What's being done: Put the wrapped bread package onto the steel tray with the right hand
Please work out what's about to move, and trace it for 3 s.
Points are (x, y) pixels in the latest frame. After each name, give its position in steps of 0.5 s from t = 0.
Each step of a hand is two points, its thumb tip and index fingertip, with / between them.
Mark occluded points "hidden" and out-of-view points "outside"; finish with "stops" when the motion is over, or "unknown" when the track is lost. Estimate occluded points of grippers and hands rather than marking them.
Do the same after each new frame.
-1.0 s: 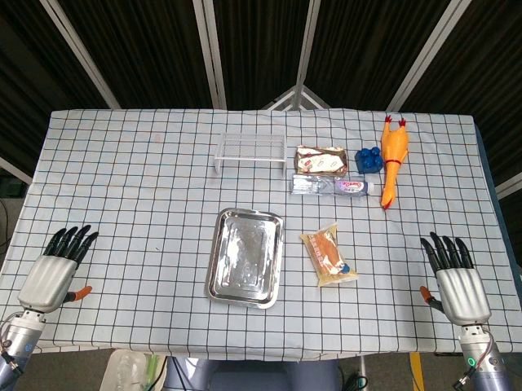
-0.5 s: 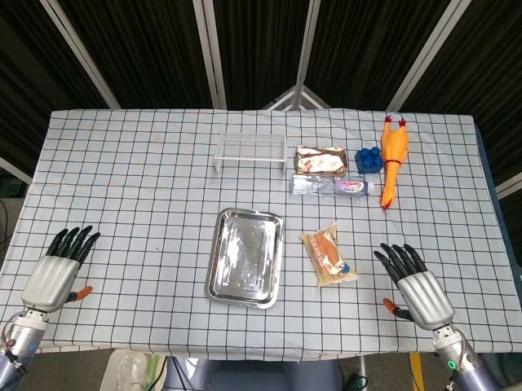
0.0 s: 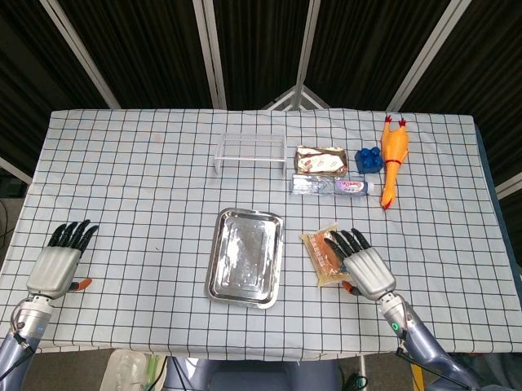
wrapped bread package: (328, 256) (328, 257) (326, 260) (301, 263) (248, 269) (242, 261) (240, 257)
left hand: (91, 279)/(98, 226) (87, 278)/(92, 223) stops
right hand: (343, 282)/(325, 239) (331, 278)/(314, 236) (329, 278)/(312, 244) (307, 279)/(290, 246) (254, 284)/(235, 252) (249, 281)/(226, 241) (277, 279)/(254, 234)

